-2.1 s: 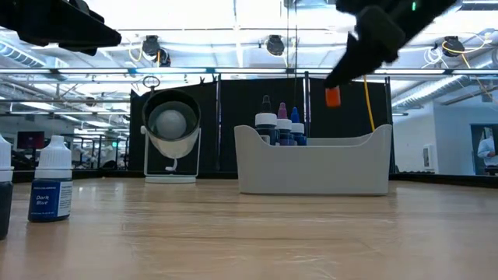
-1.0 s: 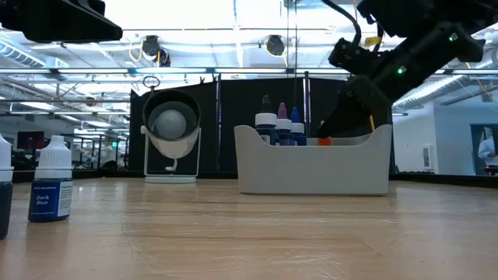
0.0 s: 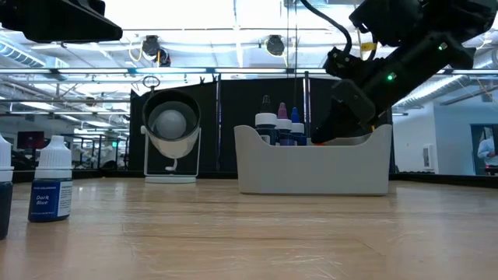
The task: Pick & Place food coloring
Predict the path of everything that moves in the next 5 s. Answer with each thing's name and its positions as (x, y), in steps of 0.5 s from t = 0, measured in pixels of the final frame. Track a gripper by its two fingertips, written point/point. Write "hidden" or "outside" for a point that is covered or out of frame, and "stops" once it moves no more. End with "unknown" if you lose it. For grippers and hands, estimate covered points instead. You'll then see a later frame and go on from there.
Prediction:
robot's left gripper: (122, 31)/(118, 31) (122, 31)/(118, 31) (122, 31)/(118, 30) (122, 31)/(118, 31) (122, 32)/(118, 32) (143, 41)/(141, 41) (147, 59)/(143, 59) (74, 89)/(42, 88) (90, 107)/outside (117, 141)/(46, 150) (103, 150)/(9, 156)
robot's right gripper: (308, 141)/(310, 141) (309, 148)/(311, 148) (309, 150)/(312, 150) (307, 146)/(312, 145) (350, 87)/(350, 87) (378, 81)/(378, 81) (383, 96)/(383, 96) stops

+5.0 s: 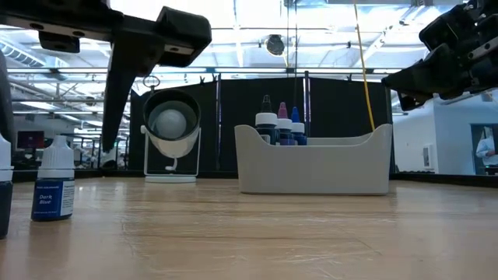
small dark blue food coloring bottle: (54, 180) (54, 180) (54, 180) (55, 180) (94, 179) (143, 179) (182, 179) stops
robot's left gripper: (103, 150)/(9, 156) (100, 174)/(23, 181) (101, 176)/(25, 181) (74, 177)/(34, 179) (69, 113)/(62, 113) outside outside (45, 101)/outside (71, 132)/outside (36, 170)/outside (48, 188)/outside

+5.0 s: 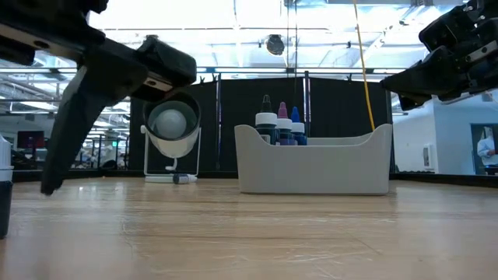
small blackish food coloring bottle: (2, 187) (7, 183) (5, 110) (275, 6) (321, 48) (339, 107) (343, 141) hidden hidden hidden hidden
robot's left gripper: (48, 188)/outside (28, 186)/outside (12, 134)/outside outside (323, 32)/(320, 32) (339, 103)/(336, 105) (345, 136)/(341, 139) (347, 144)/(343, 147) (349, 140)/(341, 147) (324, 35)/(316, 39) outside

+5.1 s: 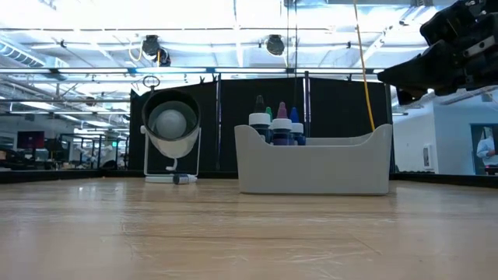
robot's left gripper: outside outside (102, 73)/(102, 73) (123, 45)/(119, 42) (121, 58)/(116, 56) (121, 58)/(116, 57) (121, 58)/(116, 57) (116, 28)/(110, 25) (111, 22)/(110, 22) outside outside
robot's right gripper: (380, 93)/(380, 93) (379, 94)/(379, 94) (380, 96)/(380, 96) (355, 47)/(355, 47) outside outside outside outside outside (390, 15)/(390, 15) (401, 15)/(401, 15)

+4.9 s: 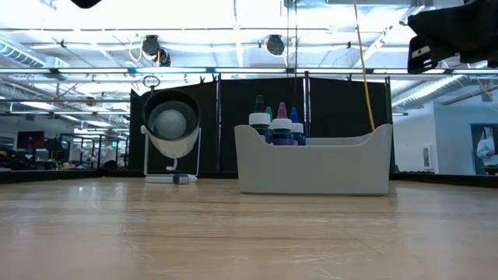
small yellow food coloring bottle: hidden hidden hidden hidden hidden hidden hidden hidden (318, 37) (333, 98) (334, 144)
robot's left gripper: outside outside outside outside outside outside outside outside (316, 31)/(314, 29) (333, 94)/(330, 95) (332, 138)/(328, 141)
robot's right gripper: (401, 16)/(401, 16) (402, 13)/(402, 13) (402, 11)/(402, 11) (401, 11)/(401, 11) (401, 12)/(401, 12) (401, 12)/(401, 12) (401, 12)/(401, 12) (401, 12)/(401, 12) (401, 20)/(401, 21) (397, 23)/(397, 23) (399, 45)/(399, 45)

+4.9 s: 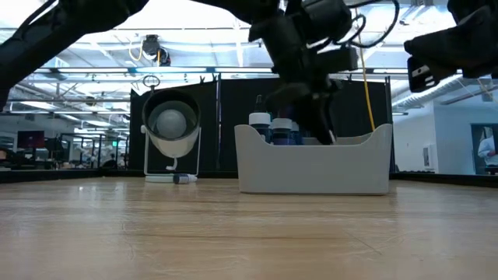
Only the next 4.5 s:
robot's left gripper: (332, 134)/(328, 136) (333, 137)/(329, 140) (339, 131)/(333, 136) outside (193, 60)/(192, 60) (180, 138)/(179, 138) (202, 158)/(202, 159) (206, 164)/(206, 164) (169, 134)/(169, 134) (136, 119)/(136, 119)
robot's right gripper: (399, 41)/(398, 41) (399, 45)/(399, 46) (399, 44)/(399, 44) (399, 49)/(399, 49) (400, 51)/(400, 51) (400, 54)/(400, 54) (394, 57)/(394, 57) (395, 60)/(395, 60) (388, 72)/(388, 73) (320, 65)/(320, 65)

